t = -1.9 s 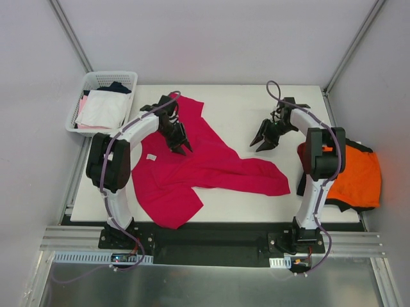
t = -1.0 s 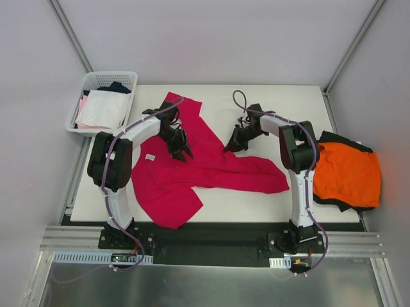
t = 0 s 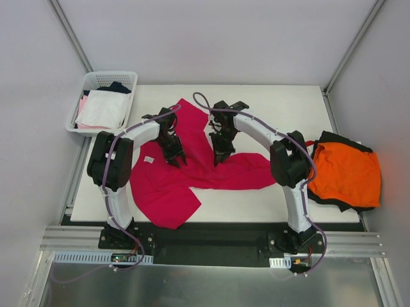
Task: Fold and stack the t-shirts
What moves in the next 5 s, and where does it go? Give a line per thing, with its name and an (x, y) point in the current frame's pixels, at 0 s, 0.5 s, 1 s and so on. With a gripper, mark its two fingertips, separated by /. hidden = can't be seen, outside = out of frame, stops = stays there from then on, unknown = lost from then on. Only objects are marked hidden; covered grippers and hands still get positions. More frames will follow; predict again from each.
robot's left gripper: (181, 166)/(186, 163) (182, 158)/(188, 155) (211, 127)/(211, 127) (202, 129)/(203, 129) (191, 128)/(191, 128) (187, 127)/(188, 127) (171, 124)/(171, 124) (158, 128)/(159, 128) (174, 118)/(174, 118) (180, 115)/(182, 113) (192, 108)/(199, 104)
robot's right gripper: (216, 166)/(216, 166) (219, 177)/(229, 176) (232, 157)/(240, 158) (237, 166)/(237, 166) (238, 168)/(238, 168) (237, 169)/(237, 169) (239, 174)/(239, 174) (239, 175)/(239, 175) (238, 178)/(238, 178) (231, 179)/(238, 180) (239, 165)/(248, 168)

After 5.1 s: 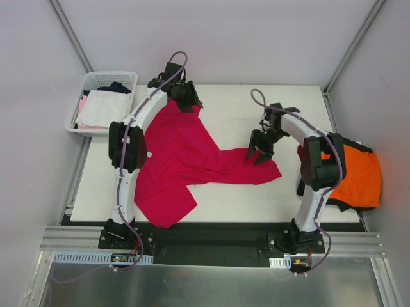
robot's left gripper: (195, 110)/(202, 106) (191, 140)/(198, 138) (188, 141)/(196, 140) (189, 141)/(197, 139) (190, 141)/(197, 140) (189, 144)/(197, 143) (188, 150)/(195, 148) (190, 151)/(197, 149) (208, 145)/(215, 144) (209, 151)/(217, 150) (212, 152)/(213, 152)
robot's right gripper: (245, 160)/(253, 164) (249, 148)/(256, 153) (254, 140)/(260, 146) (248, 144)/(252, 148) (240, 147)/(243, 150) (240, 152)/(243, 155) (237, 167)/(240, 170) (234, 160)/(237, 162) (232, 159)/(236, 161) (234, 163)/(238, 166) (235, 164)/(239, 167)

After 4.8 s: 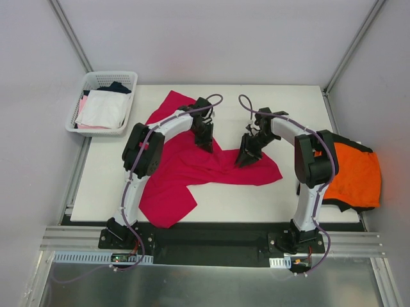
crimson t-shirt: (188, 161) (186, 162) (179, 171) (180, 171) (178, 170) (178, 170) (179, 165) (185, 162) (191, 160) (196, 159) (198, 159)
robot's left gripper: (213, 152)/(213, 152) (204, 156)/(205, 156) (187, 172)/(188, 172) (191, 164)/(192, 164) (188, 162)/(189, 162) (189, 163)/(189, 163) (174, 150)/(174, 150) (169, 140)/(170, 139) (169, 141)/(170, 141) (169, 144)/(170, 144) (166, 142)/(167, 142)
robot's right gripper: (235, 164)/(239, 167) (234, 164)/(238, 166) (234, 155)/(240, 159) (243, 159)/(249, 164) (227, 165)/(233, 169) (227, 166)/(227, 166) (252, 147)/(252, 147) (263, 147)/(263, 147) (273, 120)/(273, 120) (270, 138)/(270, 138) (281, 133)/(281, 133)

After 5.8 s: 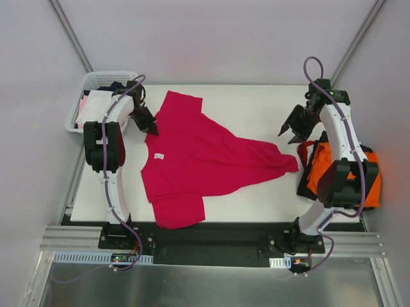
crimson t-shirt: (201, 161) (201, 161) (201, 161) (201, 161) (201, 161) (201, 160) (201, 160) (201, 160) (201, 160) (203, 165) (206, 169)
robot's left gripper: (158, 134)/(159, 134) (187, 139)/(188, 139) (182, 148)/(183, 148) (183, 146)/(184, 146) (183, 147)/(183, 146) (182, 147)/(183, 146) (182, 147)/(183, 146) (183, 147)/(184, 146) (191, 152)/(192, 152) (196, 143)/(197, 143) (212, 146)/(213, 145)
robot's right gripper: (280, 135)/(289, 142) (252, 126)/(257, 132) (231, 135)/(235, 141) (238, 136)/(242, 142) (242, 136)/(246, 142) (230, 140)/(234, 145) (230, 137)/(231, 137) (232, 132)/(232, 132) (230, 158)/(230, 158) (236, 178)/(239, 179) (237, 149)/(243, 152)

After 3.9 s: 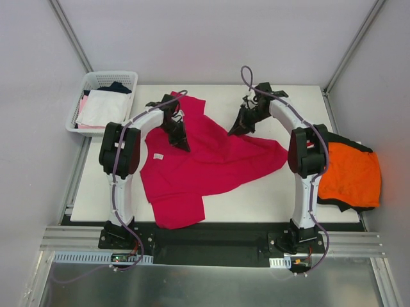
crimson t-shirt: (201, 159) (203, 164) (205, 168) (206, 169) (206, 169) (206, 169) (206, 169) (206, 169) (205, 168) (200, 165) (193, 162)
robot's left gripper: (190, 150)/(190, 150) (194, 149)/(194, 148) (210, 138)/(211, 137) (201, 161)/(202, 161) (199, 160)/(200, 160) (200, 156)/(201, 155) (198, 157)/(199, 157) (212, 133)/(213, 133) (214, 135)/(215, 134) (189, 126)/(190, 125) (174, 125)/(175, 124)
robot's right gripper: (229, 136)/(229, 136) (238, 182)/(238, 182) (234, 160)/(239, 162) (234, 141)/(238, 145) (224, 129)/(227, 133) (232, 121)/(234, 124) (219, 126)/(220, 127) (235, 126)/(238, 132) (238, 128)/(243, 134) (230, 139)/(234, 143) (237, 153)/(242, 158)

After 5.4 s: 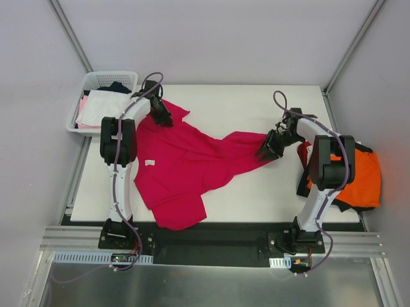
robot's left gripper: (170, 126)/(171, 125) (171, 126)/(172, 125) (171, 126)/(172, 125) (171, 126)/(172, 125) (171, 126)/(172, 126) (160, 124)/(162, 123) (160, 124)/(161, 123) (164, 108)/(167, 106) (214, 131)/(217, 129) (209, 146)/(212, 145) (206, 162)/(209, 160)
robot's right gripper: (255, 157)/(258, 160) (263, 146)/(263, 146) (262, 155)/(262, 155) (252, 157)/(252, 157) (251, 164)/(251, 164) (262, 178)/(262, 178) (268, 187)/(268, 187) (259, 161)/(260, 161) (257, 140)/(262, 144) (258, 134)/(262, 138) (258, 129)/(261, 133)

